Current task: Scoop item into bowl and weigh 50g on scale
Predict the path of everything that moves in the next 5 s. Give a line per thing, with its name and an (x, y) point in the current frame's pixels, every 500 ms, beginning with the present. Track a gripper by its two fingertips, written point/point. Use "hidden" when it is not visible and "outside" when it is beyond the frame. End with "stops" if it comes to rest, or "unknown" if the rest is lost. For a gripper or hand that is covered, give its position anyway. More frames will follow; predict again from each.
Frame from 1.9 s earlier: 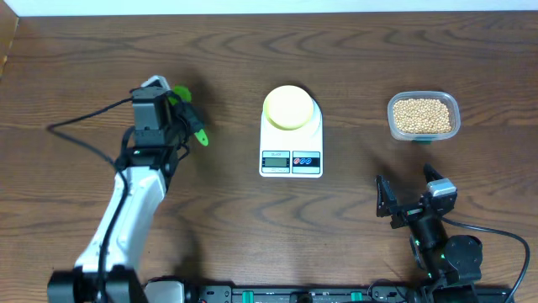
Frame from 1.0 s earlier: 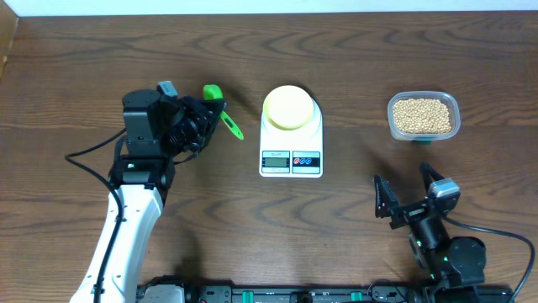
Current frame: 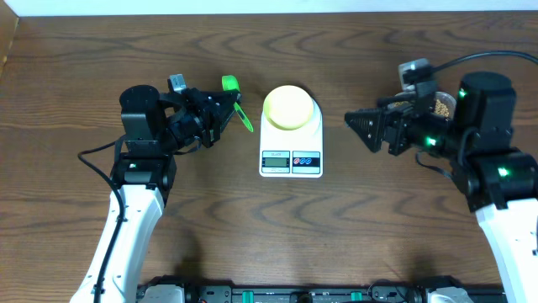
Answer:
green measuring scoop: (235, 99) (242, 101) (261, 107) (267, 109) (265, 109) (264, 108) (264, 108) (289, 109) (377, 93) (440, 110) (437, 119)
robot's left gripper: (237, 96)/(237, 94) (245, 101)/(245, 98) (269, 110)/(269, 108) (272, 111)/(272, 108) (269, 109)/(269, 106) (269, 109)/(269, 106) (269, 112)/(269, 103) (261, 114)/(277, 98) (256, 114)/(280, 107) (254, 121)/(280, 115) (254, 121)/(280, 116)
robot's right gripper: (347, 115)/(374, 104) (294, 127)/(319, 115) (271, 122)/(295, 111) (274, 119)/(292, 113) (270, 116)/(283, 112) (272, 116)/(275, 115) (273, 116)/(273, 116) (295, 113)/(295, 113) (383, 95)/(383, 95) (440, 106)/(440, 106) (437, 114)/(437, 114)

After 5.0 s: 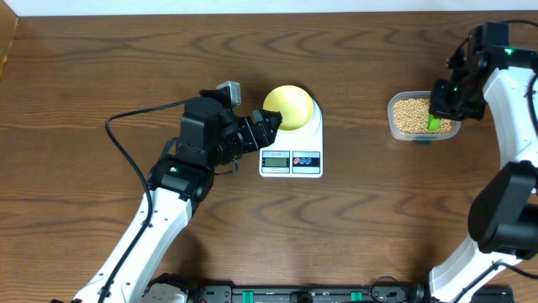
robot's left gripper: (254, 121)/(280, 116) (254, 125)/(279, 119) (253, 127)/(279, 121) (249, 126)/(280, 119) (263, 126)/(264, 126) (260, 185)/(262, 186) (282, 172)/(301, 189) (303, 156)/(331, 169) (295, 155)/(325, 163) (297, 155)/(334, 162) (298, 159)/(335, 163)
robot's right gripper: (437, 114)/(437, 114) (434, 115)/(436, 116) (434, 118)/(445, 119) (425, 92)/(468, 97) stops

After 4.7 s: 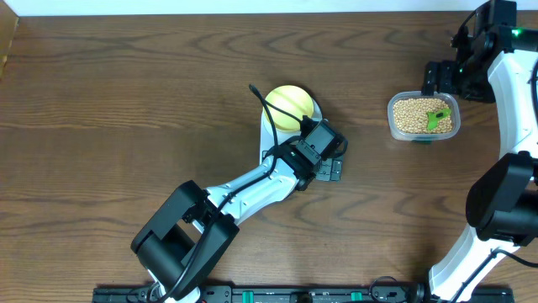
robot's left gripper: (298, 157)/(335, 163) (298, 159)/(335, 163) (299, 158)/(336, 162) (300, 158)/(337, 160) (298, 159)/(335, 159) (300, 158)/(337, 156) (297, 162)/(335, 166) (290, 150)/(331, 155) (257, 140)/(298, 139) (185, 132)/(223, 118) (131, 141)/(166, 119)

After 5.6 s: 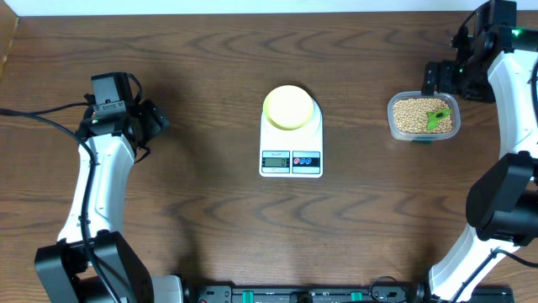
robot's left gripper: (119, 142)/(153, 119) (125, 146)/(160, 128) (123, 133)/(158, 115) (108, 95)/(143, 75) (115, 118)/(150, 99) (115, 118)/(150, 99) (115, 118)/(150, 99) (115, 118)/(150, 99) (142, 121)/(178, 109) (187, 142)/(228, 148) (235, 151)/(270, 168)

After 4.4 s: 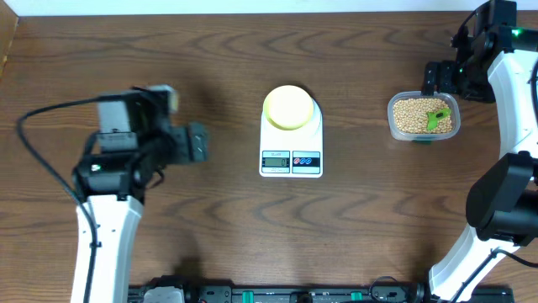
robot's left gripper: (169, 135)/(211, 137) (229, 154)/(264, 171) (238, 154)/(272, 175) (248, 159)/(284, 177) (240, 172)/(275, 186) (249, 171)/(278, 194) stops
robot's right gripper: (424, 90)/(467, 95) (424, 90)/(467, 95) (424, 90)/(467, 95) (424, 90)/(467, 95) (424, 90)/(467, 95) (424, 90)/(467, 95) (424, 90)/(467, 95) (425, 86)/(468, 91) (438, 89)/(460, 95) (435, 107)/(455, 113) (436, 96)/(439, 97)

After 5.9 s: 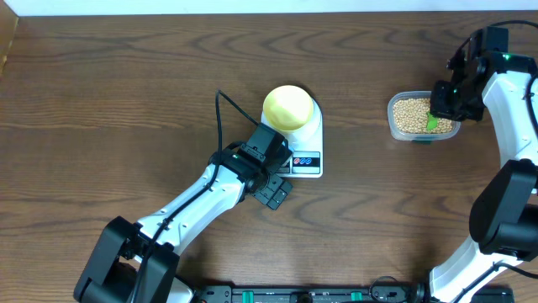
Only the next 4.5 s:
green measuring scoop: (436, 119) (435, 111) (435, 113) (434, 112) (434, 112) (431, 112) (429, 110) (433, 106) (438, 101) (440, 96)
robot's right gripper: (437, 112)/(438, 112) (436, 98)/(438, 98) (430, 102)/(443, 105) (431, 104)/(436, 105) (430, 102)/(430, 102) (433, 104)/(433, 104) (435, 104)/(435, 104) (443, 99)/(443, 99) (463, 97)/(463, 97) (460, 92)/(460, 92)

